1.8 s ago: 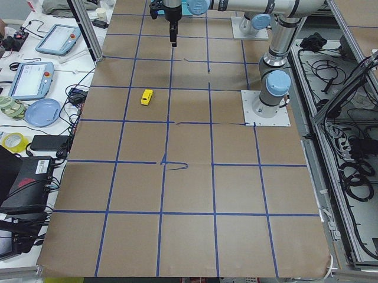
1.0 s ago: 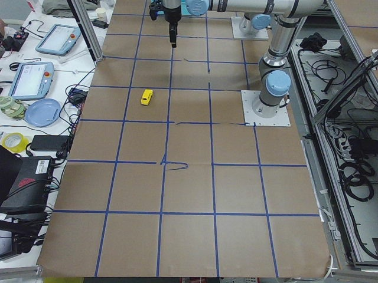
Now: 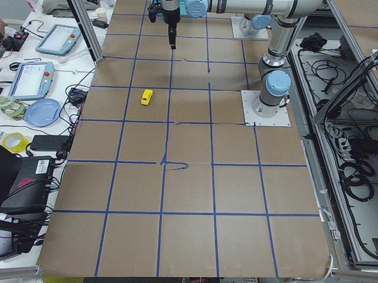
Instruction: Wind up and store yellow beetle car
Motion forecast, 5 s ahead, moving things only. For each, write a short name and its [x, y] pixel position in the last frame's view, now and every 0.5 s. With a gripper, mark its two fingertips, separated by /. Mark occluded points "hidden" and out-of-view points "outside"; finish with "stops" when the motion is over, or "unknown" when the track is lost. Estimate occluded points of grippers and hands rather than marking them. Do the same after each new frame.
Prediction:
robot's left gripper: [174, 49]/[175, 38] [174, 50]/[174, 38] [174, 50]/[174, 38] [174, 50]/[175, 38] [175, 52]/[175, 40] [171, 54]/[167, 42] [163, 61]/[152, 52] [163, 76]/[149, 71] [158, 88]/[144, 85] [153, 95]/[139, 92] [152, 97]/[141, 95]

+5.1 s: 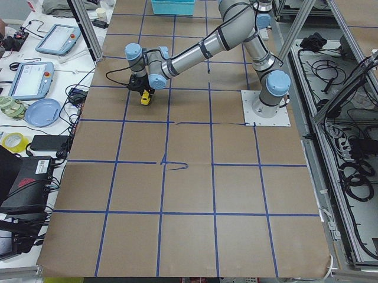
yellow beetle toy car: [146, 97] [145, 96] [146, 97] [146, 99] [146, 101] [146, 102] [146, 104] [146, 105] [146, 107] [146, 108] [147, 100]
robot's left gripper: [152, 97]/[142, 95] [150, 95]/[143, 94] [151, 95]/[144, 95] [151, 96]/[145, 96] [151, 99]/[144, 99] [151, 101]/[144, 101] [150, 103]/[144, 103] [150, 105]/[144, 105] [151, 107]/[144, 106] [151, 108]/[143, 107] [152, 104]/[136, 104]

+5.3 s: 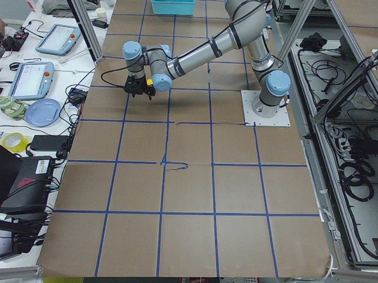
yellow beetle toy car: [149, 85] [153, 66] [155, 48] [156, 45] [157, 43] [157, 43] [157, 43] [157, 43] [157, 42] [155, 38] [154, 36]
robot's left gripper: [150, 100]/[135, 98] [149, 87]/[138, 79] [161, 57]/[157, 46] [171, 50]/[167, 39] [173, 48]/[171, 36] [174, 48]/[173, 36] [180, 51]/[179, 39] [181, 53]/[181, 42] stops
robot's right gripper: outside outside outside outside [168, 14]/[168, 6] [165, 27]/[157, 21] [165, 36]/[153, 34] [162, 40]/[150, 40] [161, 42]/[150, 42] [158, 42]/[152, 42] [157, 25]/[151, 25]

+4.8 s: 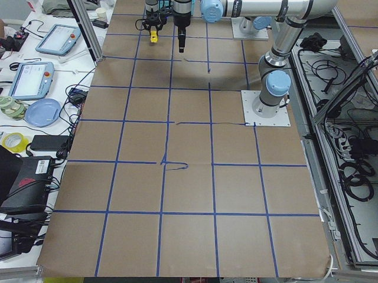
robot's right gripper: [157, 36]/[151, 36] [160, 8]/[154, 8] outside outside outside [176, 3]/[171, 3] outside outside outside outside outside

